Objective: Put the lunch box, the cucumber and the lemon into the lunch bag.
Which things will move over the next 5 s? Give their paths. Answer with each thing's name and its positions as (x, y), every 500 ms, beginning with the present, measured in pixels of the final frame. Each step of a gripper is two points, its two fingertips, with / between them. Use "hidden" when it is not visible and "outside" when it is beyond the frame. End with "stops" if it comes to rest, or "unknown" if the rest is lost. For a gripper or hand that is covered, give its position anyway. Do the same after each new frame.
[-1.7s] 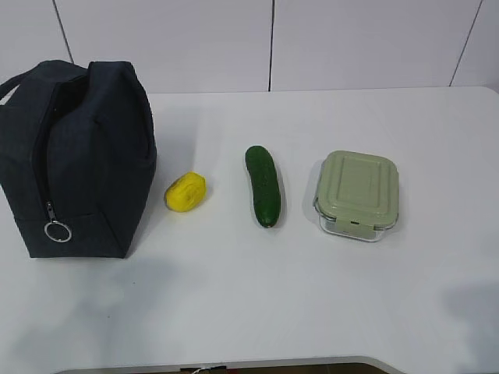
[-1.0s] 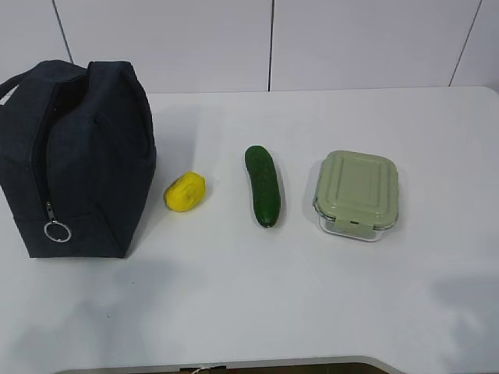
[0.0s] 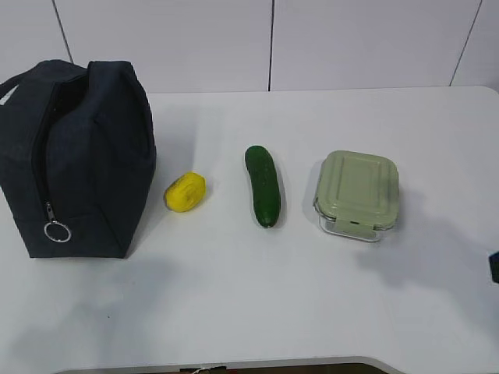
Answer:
robot's right gripper: outside (409, 216)/(451, 220) (393, 185)/(421, 207) (391, 160)/(409, 184) (420, 146)/(440, 169) (421, 147)/(441, 169) (414, 165)/(433, 188) (405, 177)/(427, 202) (393, 170)/(413, 195) (389, 176)/(408, 202) (388, 174)/(406, 199)

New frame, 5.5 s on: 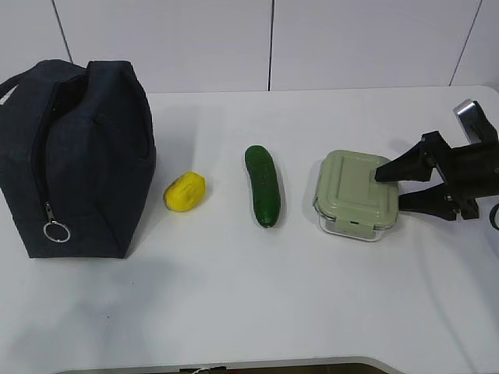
glass lunch box with green lid: (356, 196) (356, 196) (352, 195) (349, 194) (345, 194) (343, 196) (342, 198) (343, 187) (344, 173) (326, 159) (296, 126)
robot's right gripper: (377, 178)/(396, 202) (364, 183)/(384, 207) (361, 186)/(380, 211) (362, 187)/(375, 206) (362, 185)/(374, 204) (362, 186)/(374, 203) (360, 188)/(371, 206) (357, 187)/(367, 204) (360, 172)/(370, 190) (349, 148)/(359, 167) (319, 122)/(329, 144)

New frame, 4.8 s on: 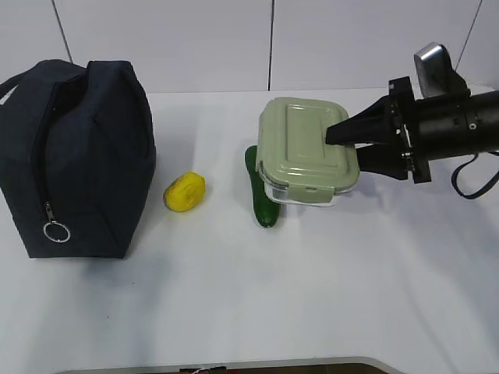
dark navy lunch bag: (76, 159) (76, 159) (76, 159) (76, 159) (76, 157) (81, 153) (76, 131) (80, 130) (74, 118) (72, 110) (80, 115)
glass lunch box with green lid: (308, 151) (284, 98) (274, 59) (264, 62) (264, 62) (257, 59) (176, 65) (145, 57) (156, 75) (152, 89) (112, 90)
robot's left gripper: outside outside outside outside/(8, 78) (12, 104)/(35, 99) (46, 103)/(46, 103) (39, 73)/(39, 73) (42, 69)/(42, 69) (51, 50)/(52, 49) (55, 24)/(55, 24) (53, 28)/(53, 28)
robot's right gripper: (328, 141)/(339, 161) (308, 93)/(317, 117) (298, 48)/(306, 75) (287, 52)/(296, 79) (287, 52)/(296, 79) (283, 49)/(292, 77) (213, 50)/(224, 82) (184, 37)/(197, 73) (190, 49)/(204, 81) (182, 78)/(196, 106) (133, 74)/(151, 101)

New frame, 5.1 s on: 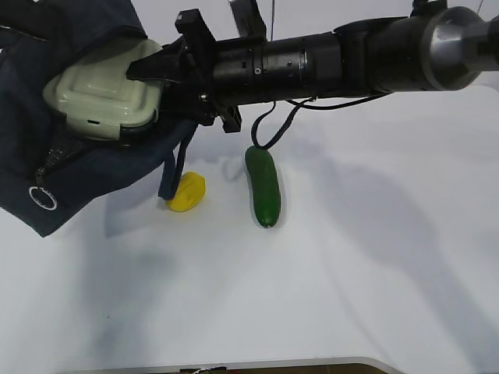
dark navy lunch bag: (81, 115) (82, 120) (87, 131) (86, 141) (87, 149) (88, 150) stops
glass lunch box with green lid: (105, 90) (114, 92) (113, 99) (107, 113) (110, 130) (111, 131) (113, 136) (113, 147) (112, 163) (112, 164) (107, 165)
yellow lemon: (185, 192) (185, 192) (185, 192) (185, 192) (180, 195) (197, 203) stops
robot's left gripper: (53, 31)/(53, 31) (53, 30)/(53, 30) (60, 56)/(60, 56) (72, 70)/(72, 70) (77, 79)/(78, 79) (78, 78)/(78, 78) (78, 78)/(78, 78) (78, 78)/(78, 78) (78, 79)/(79, 79) (75, 84)/(76, 83) (72, 88)/(72, 88)
robot's right gripper: (131, 75)/(149, 102) (137, 81)/(154, 105) (130, 90)/(150, 111) (110, 104)/(129, 123) (115, 125)/(135, 141) (119, 125)/(139, 141) (121, 133)/(143, 149) (119, 133)/(144, 152) (116, 136)/(142, 157) (133, 129)/(159, 144) (172, 134)/(202, 137)

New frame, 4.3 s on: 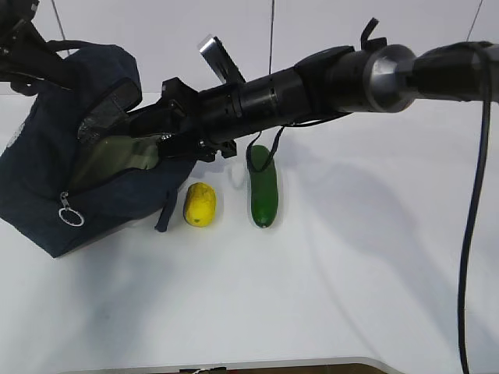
dark navy lunch bag: (90, 150) (89, 153) (88, 155) (87, 157) stops
glass lunch box with green lid: (113, 164) (109, 164) (104, 165) (100, 166) (97, 165) stops
robot's left gripper: (76, 82)/(77, 82) (73, 86)/(73, 86) (65, 95)/(65, 95) (55, 105)/(55, 105) (51, 112)/(51, 112) stops
robot's right gripper: (132, 135)/(157, 153) (151, 133)/(180, 141) (222, 137)/(254, 136) (250, 154)/(284, 150) (246, 152)/(278, 147) (246, 160)/(278, 155) (247, 164)/(278, 160) (241, 171)/(271, 165) (244, 171)/(274, 165) (241, 173)/(273, 168) (242, 175)/(273, 170)

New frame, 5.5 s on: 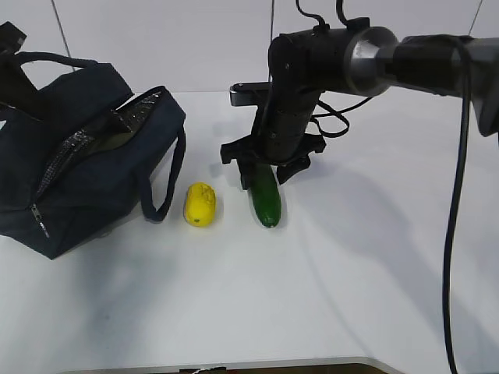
dark navy lunch bag: (85, 160) (85, 160) (84, 160) (82, 161) (84, 158) (89, 152) (90, 149) (90, 149) (86, 150) (80, 151) (72, 151)
glass lunch box with green lid: (94, 165) (94, 165) (93, 165) (90, 166) (97, 166) (107, 165) (108, 165) (108, 165) (102, 165) (97, 164) hidden
green cucumber: (263, 188) (265, 189) (267, 188) (260, 171) (206, 126) (153, 126) (131, 139) (116, 144) (104, 147) (95, 149) hidden
robot's left gripper: (48, 114)/(48, 114) (48, 114)/(48, 114) (48, 114)/(48, 114) (41, 119)/(41, 119) (48, 112)/(49, 112) (65, 91)/(66, 90) (71, 80)/(72, 80) (72, 80)/(72, 80) (68, 86)/(68, 86) (35, 89)/(35, 89) outside
robot's right gripper: (245, 185)/(276, 179) (250, 192)/(280, 187) (253, 195)/(277, 191) (256, 184)/(277, 180) (192, 124)/(214, 128) (142, 131)/(165, 142) (115, 151)/(138, 163) (102, 121)/(131, 141) (99, 128)/(135, 152) (106, 124)/(142, 144) (143, 127)/(182, 134)

